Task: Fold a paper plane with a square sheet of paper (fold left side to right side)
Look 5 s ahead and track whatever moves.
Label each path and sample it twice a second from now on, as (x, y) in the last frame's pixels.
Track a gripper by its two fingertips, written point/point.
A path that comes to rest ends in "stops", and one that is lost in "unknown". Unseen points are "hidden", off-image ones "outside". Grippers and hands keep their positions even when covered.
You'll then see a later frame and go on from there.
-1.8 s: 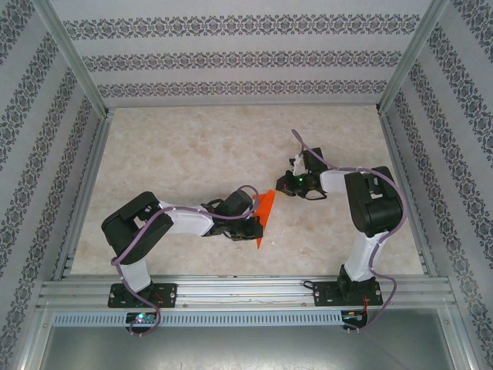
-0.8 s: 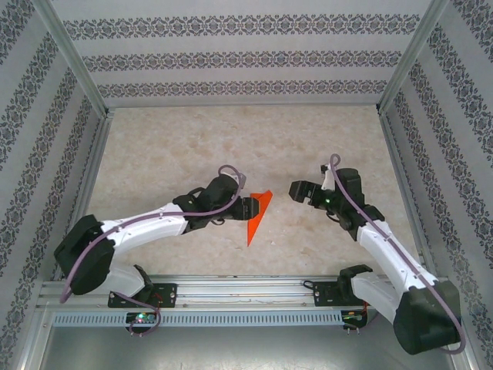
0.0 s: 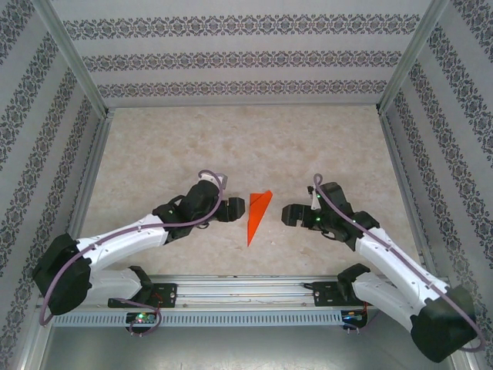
orange paper plane: (257, 211) (257, 211) (257, 211) (254, 212) (250, 213) (250, 213) (251, 213) (252, 210) (236, 195) (228, 194) (234, 196)
robot's left gripper: (224, 202)/(242, 204) (207, 202)/(227, 201) (198, 201)/(218, 199) (196, 201)/(217, 200) (195, 202)/(216, 201) (190, 203)/(211, 201) (190, 203)/(211, 201) (189, 204)/(210, 202) (180, 203)/(202, 201) stops
robot's right gripper: (285, 214)/(309, 218) (258, 222)/(283, 219) (247, 217)/(273, 214) (243, 213)/(268, 208) (236, 210)/(257, 204) (237, 210)/(258, 204) (247, 212)/(260, 207) (258, 207)/(258, 207) (244, 187)/(244, 187) (231, 196)/(231, 196) (244, 196)/(244, 196)

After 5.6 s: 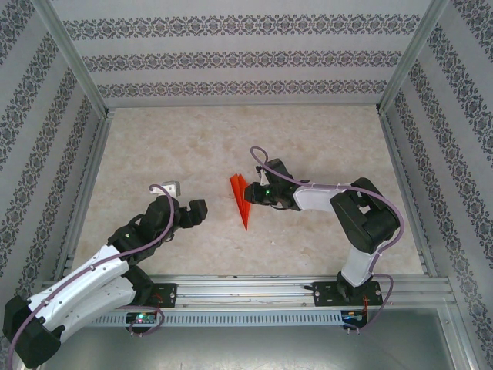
orange paper plane: (242, 197) (242, 197) (242, 197) (242, 197) (242, 197) (242, 197) (243, 198) (242, 198) (242, 195) (243, 184) (246, 173)
robot's right gripper: (246, 196)/(250, 196) (250, 193)/(262, 193) (241, 207)/(254, 205) (240, 207)/(251, 205) (242, 208)/(249, 206) (242, 208)/(247, 206) (243, 209)/(247, 208) (243, 210)/(247, 209) (242, 211)/(245, 210) (245, 209)/(245, 209) (252, 178)/(252, 178)

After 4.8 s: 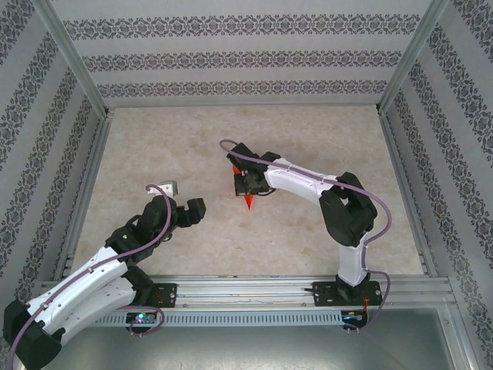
orange paper plane: (244, 178) (250, 166) stops
robot's right gripper: (247, 189)/(247, 189) (254, 176)/(254, 176) (252, 174)/(252, 174) (251, 175)/(252, 175) (248, 176)/(254, 176) (246, 176)/(256, 176) (247, 176)/(257, 176) (247, 176)/(258, 175) (245, 173)/(257, 173) (246, 171)/(263, 169) (273, 175)/(300, 173)

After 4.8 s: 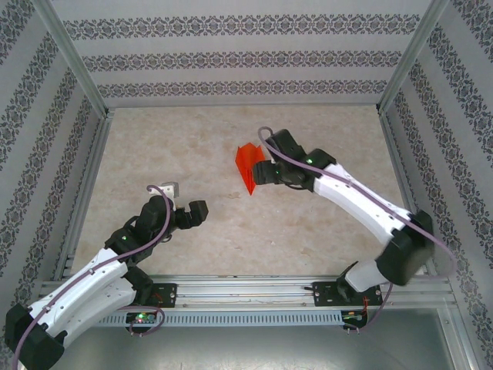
robot's left gripper: (179, 207)/(204, 204) (171, 196)/(197, 193) (165, 193)/(193, 192) (163, 193)/(191, 192) (162, 192)/(191, 191) (160, 191)/(189, 190) (140, 184)/(170, 181) (130, 184)/(159, 180) (146, 172)/(173, 173) (154, 176)/(179, 179) (149, 171)/(175, 173)
robot's right gripper: (259, 173)/(281, 171) (305, 177)/(334, 178) (338, 186)/(367, 193) (335, 187)/(362, 192) (331, 175)/(357, 179) (324, 169)/(349, 171) (319, 168)/(344, 169) stops

